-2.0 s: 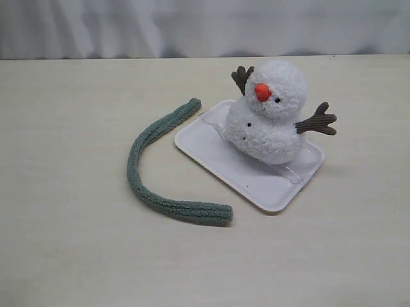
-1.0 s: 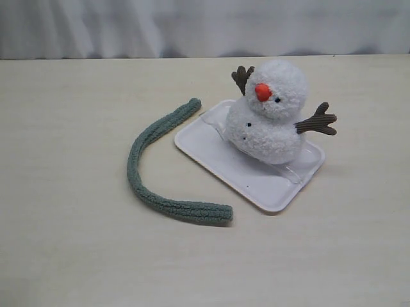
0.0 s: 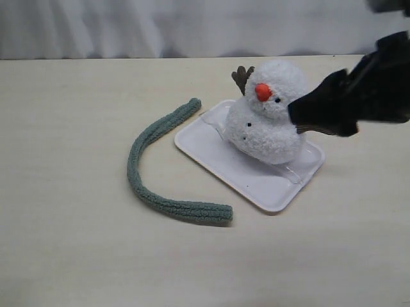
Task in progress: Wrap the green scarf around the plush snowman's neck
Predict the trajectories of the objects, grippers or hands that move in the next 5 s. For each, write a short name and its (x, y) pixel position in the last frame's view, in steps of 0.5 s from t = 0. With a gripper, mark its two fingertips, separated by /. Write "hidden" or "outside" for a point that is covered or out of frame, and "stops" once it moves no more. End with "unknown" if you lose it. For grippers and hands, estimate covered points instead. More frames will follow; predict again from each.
green scarf: (170, 166) (170, 166) (170, 166) (177, 158) (188, 144) (213, 124) (258, 92) (273, 76) (262, 78) (272, 91) (272, 96)
robot's right gripper: (292, 109)/(331, 94) (160, 189)/(198, 159) (122, 201)/(154, 175) (123, 208)/(151, 182) (148, 196)/(150, 193) (219, 70)/(222, 66) (255, 14)/(258, 11) (295, 26)/(299, 24) (278, 17)/(281, 15) (292, 49)/(295, 46) (296, 77)/(313, 66)

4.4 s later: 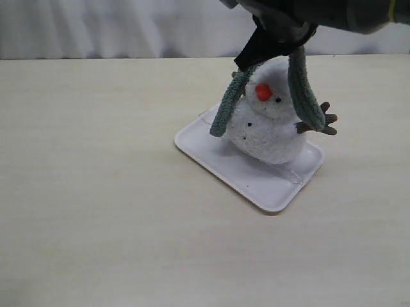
green scarf: (272, 90) (272, 95) (272, 100) (272, 102) (272, 102) (272, 102) (272, 102) (272, 101) (258, 99) (249, 102) (249, 103)
white plush snowman: (270, 115) (270, 115) (270, 115) (270, 115) (270, 115) (270, 115) (270, 115) (272, 114) (262, 111) (256, 111) (257, 111)
white rectangular tray: (249, 155) (249, 155) (249, 155) (249, 155) (249, 155) (249, 155) (249, 155) (249, 155) (243, 152) (240, 150) (240, 150)
robot's right gripper: (288, 45)/(290, 43) (294, 73)/(303, 67) (285, 93)/(318, 69) (290, 72)/(325, 50) (298, 108)/(334, 96) (298, 164)/(330, 157) (291, 156)/(322, 150) (287, 152)/(303, 148) (259, 146)/(262, 146) (254, 145)/(257, 144) (230, 160)/(253, 156)

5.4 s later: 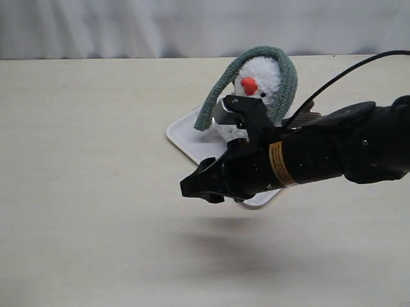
green scarf: (251, 102) (251, 102) (252, 102) (253, 102) (255, 104) (262, 111) stops
robot's right gripper: (179, 186)/(201, 181) (205, 85)/(217, 82) (299, 56)/(331, 45) (277, 62)/(299, 54) (292, 59)/(295, 58) (292, 81)/(298, 77) (296, 51)/(314, 41) (280, 36)/(283, 35) (281, 8)/(284, 7) (281, 20)/(284, 19) (273, 43)/(276, 42)

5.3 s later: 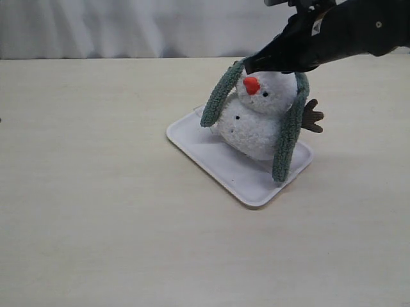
green scarf: (263, 111) (261, 117) (258, 120) (255, 120) (252, 121) (252, 121) (251, 122) (250, 124) stops
white plush snowman: (259, 111) (258, 114) (256, 117) (254, 118) stops
robot's left gripper: outside (105, 56)/(105, 56) (181, 67)/(193, 92) (205, 83)/(216, 106) (210, 107)/(210, 107) (202, 96)/(214, 121) (219, 108)/(220, 111) (207, 105)/(207, 106) (214, 117)/(214, 118) (218, 120)/(218, 120) (218, 120)/(219, 121)
robot's right gripper: (269, 62)/(272, 61) (260, 87)/(262, 86) (252, 96)/(254, 95) (241, 102)/(243, 100) (240, 104)/(242, 103) (241, 105)/(243, 103) (241, 105)/(243, 104) (241, 106)/(243, 104) (240, 107)/(242, 105) (239, 101)/(256, 89) (275, 62)/(295, 52)

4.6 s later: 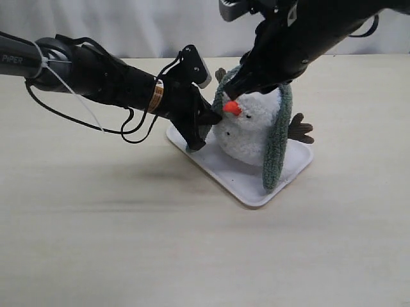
green scarf: (250, 125) (250, 125) (251, 124) (253, 122) (255, 119) (257, 116) (257, 115) (256, 119) (258, 115) stops
white plush snowman: (251, 119) (251, 119) (252, 118) (254, 117) (255, 116) (256, 114) (256, 114) (253, 117) (256, 113) stops
robot's left gripper: (218, 120)/(219, 120) (218, 120)/(219, 121) (219, 121)/(220, 122) (220, 121)/(220, 122) (218, 115)/(222, 126) (229, 87)/(236, 116) (203, 72)/(214, 96) (212, 96)/(220, 122) (222, 114)/(222, 114) (222, 114)/(222, 114) (212, 130)/(212, 130)
robot's right gripper: (240, 91)/(257, 79) (273, 69)/(292, 59) (257, 74)/(274, 64) (274, 69)/(276, 67) (283, 60)/(285, 58) (283, 71)/(285, 70) (281, 78)/(283, 77) (285, 100)/(287, 98) (275, 40)/(277, 39) (262, 68)/(264, 67) (263, 71)/(265, 69)

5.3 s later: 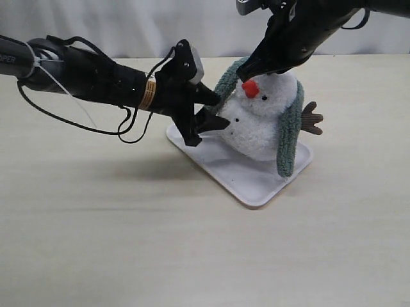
green scarf: (259, 113) (259, 113) (259, 116) (260, 116) (261, 117) (261, 117) (258, 115) (249, 123) (247, 127) (253, 124) (254, 123)
white plush snowman: (258, 111) (258, 111) (257, 112) (258, 112) (259, 111) (259, 112) (255, 114) (252, 117) (253, 117) (257, 113) (258, 112)
robot's left gripper: (218, 101)/(227, 125) (215, 86)/(228, 109) (219, 116)/(220, 116) (214, 134)/(215, 135) (220, 124)/(220, 124) (221, 114)/(228, 130) (218, 92)/(227, 117) (217, 68)/(226, 92) (235, 82)/(246, 111) (231, 83)/(242, 112) (232, 84)/(242, 113)
robot's right gripper: (263, 71)/(265, 69) (263, 71)/(265, 70) (264, 71)/(266, 70) (265, 73)/(267, 72) (270, 62)/(272, 60) (280, 60)/(289, 54) (260, 79)/(269, 74) (246, 92)/(254, 86) (243, 100)/(251, 95) (259, 69)/(268, 63) (298, 100)/(321, 89)

